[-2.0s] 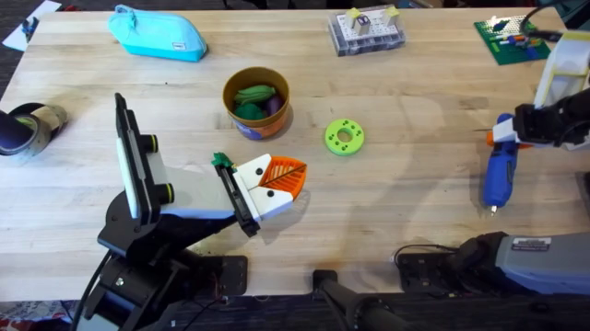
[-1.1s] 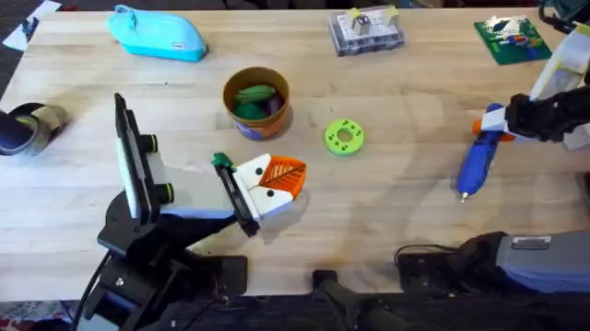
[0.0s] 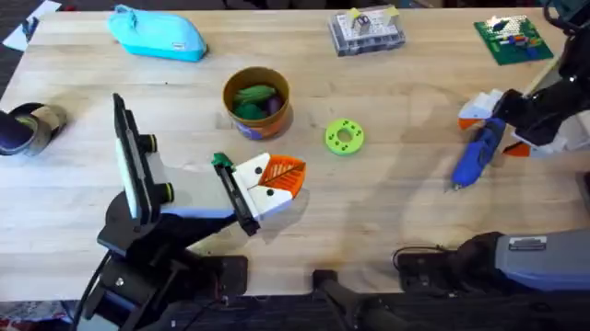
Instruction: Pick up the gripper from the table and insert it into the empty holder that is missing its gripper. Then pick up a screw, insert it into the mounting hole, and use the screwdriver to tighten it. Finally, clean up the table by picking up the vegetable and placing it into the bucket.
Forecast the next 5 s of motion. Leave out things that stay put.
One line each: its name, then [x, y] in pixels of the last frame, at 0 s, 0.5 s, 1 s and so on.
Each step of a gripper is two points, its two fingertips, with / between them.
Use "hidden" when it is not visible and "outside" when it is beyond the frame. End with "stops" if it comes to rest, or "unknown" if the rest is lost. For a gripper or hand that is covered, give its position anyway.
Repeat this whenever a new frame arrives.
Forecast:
robot's right gripper: [466, 126]/[504, 148] [468, 124]/[502, 148] [472, 129]/[493, 144] [482, 137]/[482, 137] [505, 119]/[505, 119] [504, 123]/[504, 123] [487, 135]/[489, 136] [477, 134]/[491, 143] [475, 132]/[493, 144] [472, 133]/[496, 148] [472, 129]/[503, 148]

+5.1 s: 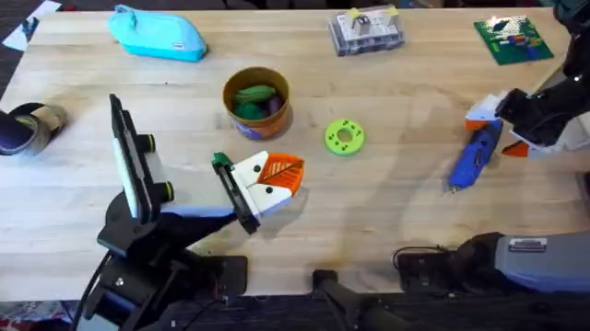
blue electric screwdriver: [477, 154] [477, 154] [477, 154] [477, 154] [479, 154] [485, 156] [481, 159] [520, 114] [535, 68] [535, 35] [497, 40]
robot's right gripper: [473, 129]/[503, 148] [473, 128]/[502, 146] [474, 127]/[503, 145] [470, 132]/[499, 152] [474, 136]/[499, 153] [491, 147]/[493, 148] [491, 147]/[491, 147] [537, 95]/[537, 95] [582, 12]/[582, 12] outside outside

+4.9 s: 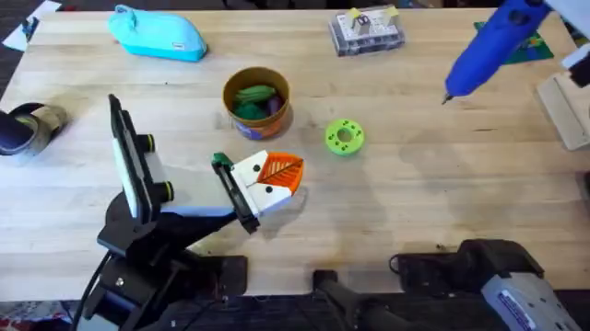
blue electric screwdriver: [503, 32] [472, 69] [442, 107] [432, 141] [428, 155] [429, 153] [436, 137] [447, 111] [449, 63] [439, 48] [351, 51]
robot's right gripper: outside outside [440, 79]/[440, 79] [424, 131]/[424, 131] [417, 136]/[429, 135] [420, 134]/[428, 133] [428, 123]/[433, 122] [443, 90]/[448, 89] [443, 39]/[447, 38] [445, 3]/[449, 2] [358, 2]/outside

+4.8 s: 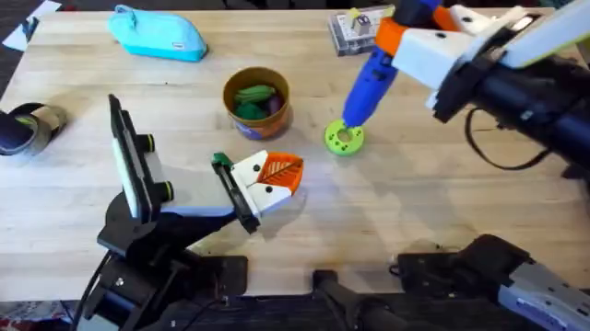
blue electric screwdriver: [388, 52] [296, 48] [276, 57] [257, 66] [252, 68] [249, 70] [253, 70] [256, 69] [254, 69] [252, 71] [251, 73]
robot's right gripper: [388, 18]/[391, 16] outside [232, 35]/[234, 33] [227, 49]/[229, 47] [227, 51]/[228, 49] [223, 56]/[224, 54] [227, 51]/[228, 49] [230, 52]/[231, 51] [228, 54]/[228, 53] [226, 57]/[227, 56] [225, 58]/[225, 57]

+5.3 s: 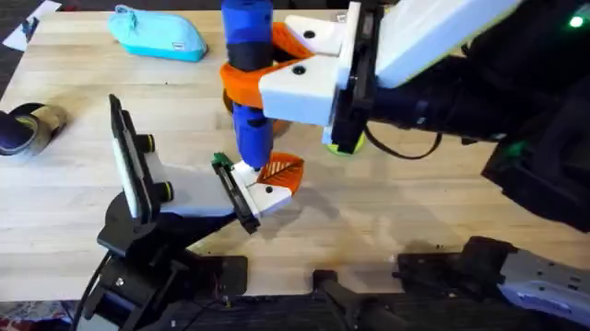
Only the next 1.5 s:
blue electric screwdriver: [251, 74] [281, 32] [382, 32] [415, 78]
robot's right gripper: [227, 56]/[228, 55] outside [370, 7]/[370, 7] [379, 73]/[379, 73]

